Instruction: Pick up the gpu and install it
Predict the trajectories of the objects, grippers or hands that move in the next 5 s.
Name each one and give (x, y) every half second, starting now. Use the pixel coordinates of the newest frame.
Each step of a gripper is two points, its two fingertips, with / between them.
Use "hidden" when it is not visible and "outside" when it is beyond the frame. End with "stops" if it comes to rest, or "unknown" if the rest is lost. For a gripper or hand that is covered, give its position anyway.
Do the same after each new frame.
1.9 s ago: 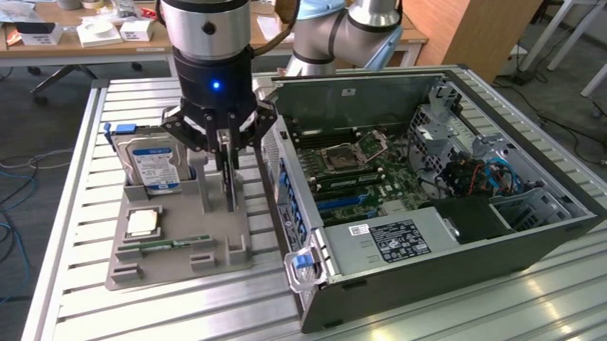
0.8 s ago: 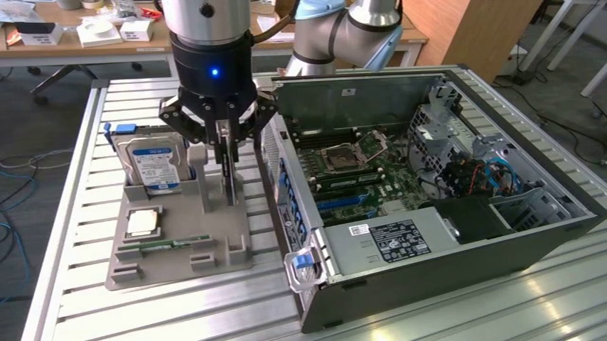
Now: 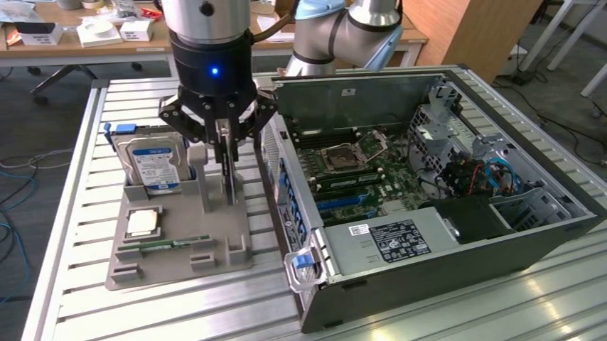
graphics card: (228, 164) (227, 158) (227, 152) (227, 145) (226, 141) (226, 138) (226, 135) (226, 133) stops
gripper: (234, 158)/(222, 159) (234, 152)/(221, 154) (233, 145)/(220, 146) (233, 139)/(219, 141) (232, 135)/(219, 136) (232, 132)/(218, 133) (232, 129)/(218, 131) stops

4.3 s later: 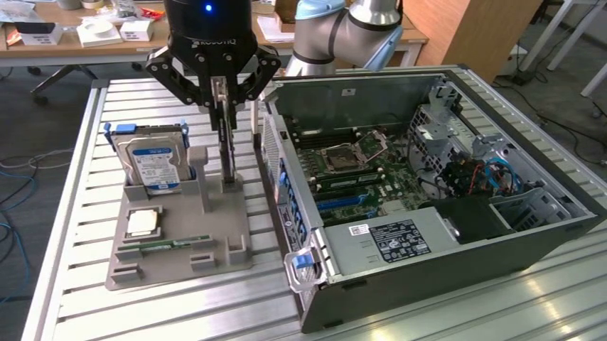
graphics card: (226, 131) (228, 130) (230, 129) (233, 129) (235, 128) (235, 127) (235, 124) (236, 121) (237, 120) (242, 120) (247, 119)
gripper: (231, 127)/(218, 128) (232, 126)/(218, 128) (234, 126)/(220, 127) (238, 126)/(225, 127) (241, 125)/(227, 126) (241, 124)/(228, 126) (241, 119)/(227, 120) (241, 119)/(227, 120) (242, 119)/(228, 120) (246, 118)/(233, 119) (252, 117)/(238, 119)

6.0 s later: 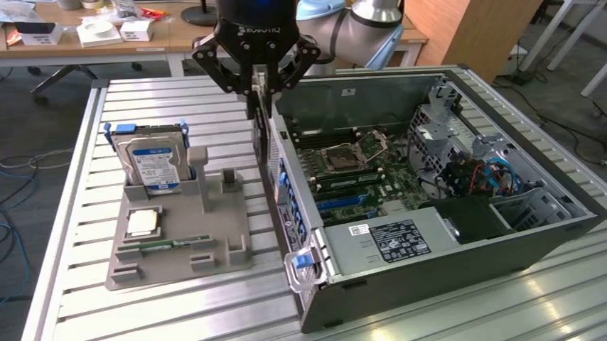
graphics card: (262, 117) (269, 116) (276, 115) (283, 114) (289, 113) (295, 112) (300, 111) (305, 111) (310, 110) (315, 110) (323, 108)
gripper: (265, 115)/(252, 116) (273, 114)/(260, 115) (279, 113)/(267, 114) (285, 112)/(272, 113) (291, 112)/(278, 113) (296, 111)/(283, 112) (300, 110)/(288, 111) (305, 110)/(293, 111) (310, 109)/(298, 110) (316, 108)/(304, 109) (324, 107)/(312, 108)

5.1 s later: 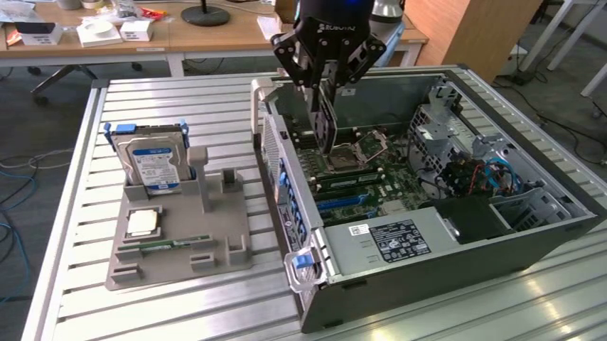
graphics card: (324, 108) (331, 107) (339, 107) (347, 106) (355, 105) (363, 103) (370, 102) (378, 101) (385, 100) (392, 99) (399, 98)
gripper: (325, 107)/(313, 108) (332, 106)/(320, 107) (339, 105)/(327, 106) (347, 104)/(336, 105) (357, 103)/(345, 104) (365, 102)/(354, 103) (373, 101)/(362, 101) (382, 99)/(371, 100) (390, 98)/(380, 99) (398, 97)/(388, 98) (405, 96)/(395, 97)

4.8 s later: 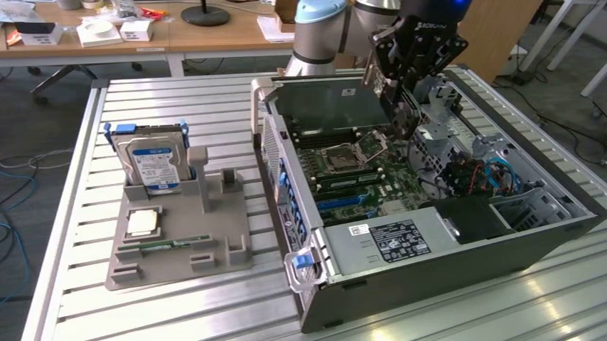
graphics card: (396, 99) (403, 97) (410, 96) (416, 95) (423, 94) (429, 93) (433, 93) (435, 92) (438, 92) stops
gripper: (403, 96)/(392, 97) (409, 95)/(399, 96) (416, 94)/(406, 95) (423, 93)/(413, 94) (430, 92)/(420, 92) (437, 91)/(427, 91) (438, 91)/(429, 91) (441, 90)/(431, 91) (445, 90)/(436, 91) stops

